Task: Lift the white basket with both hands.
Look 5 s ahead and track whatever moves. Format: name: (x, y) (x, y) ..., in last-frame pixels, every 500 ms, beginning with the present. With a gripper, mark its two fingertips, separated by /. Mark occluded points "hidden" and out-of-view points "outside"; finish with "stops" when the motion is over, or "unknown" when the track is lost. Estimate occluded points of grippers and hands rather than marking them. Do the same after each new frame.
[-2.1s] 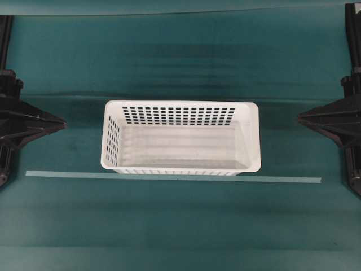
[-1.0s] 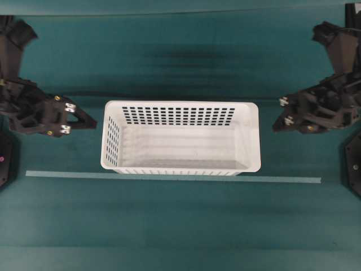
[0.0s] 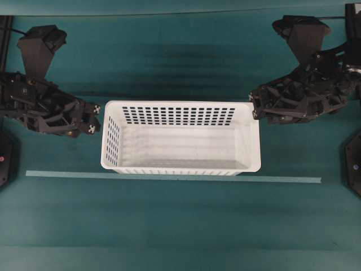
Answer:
white plastic basket: (181, 138) (181, 138) (181, 138) (181, 138) (181, 138) (181, 139) (180, 138) (181, 130) (184, 118) (187, 105) (189, 89)
robot's left gripper: (103, 126)/(108, 126) (94, 125)/(124, 130) (95, 132)/(127, 136) (110, 139)/(141, 141) (106, 143)/(137, 145) (120, 144)/(127, 145) (121, 144)/(127, 144) (122, 137)/(127, 137) (108, 119)/(113, 119) (108, 112)/(113, 112) (101, 103)/(107, 103)
robot's right gripper: (264, 120)/(267, 120) (239, 128)/(276, 125) (226, 141)/(263, 139) (230, 142)/(265, 143) (230, 143)/(264, 145) (235, 143)/(242, 144) (235, 144)/(242, 145) (240, 137)/(247, 138) (248, 129)/(256, 130) (255, 119)/(264, 121) (262, 105)/(272, 106)

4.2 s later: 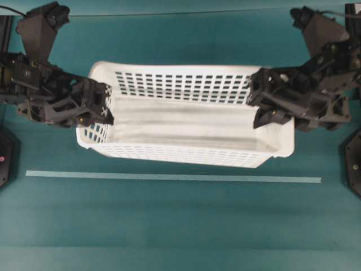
white plastic basket: (186, 114) (188, 99) (190, 83) (192, 68) (194, 63) (195, 59) (193, 72) (189, 91) (186, 109) (183, 120) (181, 129)
robot's left gripper: (109, 115)/(114, 115) (106, 110)/(111, 110) (103, 98)/(108, 98) (101, 83)/(107, 83) (101, 76)/(108, 76) (101, 74)/(107, 75) (101, 79)/(108, 80) (110, 105)/(115, 106) (110, 122)/(115, 123) (115, 130)/(119, 131) (117, 140)/(121, 141)
robot's right gripper: (254, 125)/(263, 127) (258, 117)/(267, 118) (268, 102)/(278, 103) (278, 78)/(290, 78) (284, 69)/(295, 68) (284, 67)/(296, 66) (283, 72)/(295, 71) (268, 97)/(278, 96) (257, 119)/(266, 118) (250, 131)/(259, 130) (246, 138)/(254, 137)

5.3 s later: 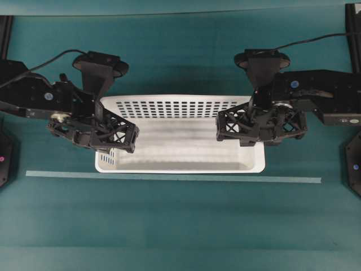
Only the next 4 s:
robot's left gripper: (116, 142)/(120, 143) (121, 146)/(123, 146) (122, 142)/(125, 142) (125, 142)/(127, 143) (127, 145)/(128, 145) (128, 145)/(130, 145) (118, 141)/(150, 148) (109, 137)/(143, 144) (104, 123)/(136, 133)
robot's right gripper: (243, 143)/(251, 142) (240, 150)/(248, 149) (241, 152)/(248, 151) (241, 152)/(248, 151) (242, 150)/(249, 149) (238, 150)/(246, 149) (216, 151)/(251, 146) (228, 140)/(263, 137) (230, 114)/(267, 110)

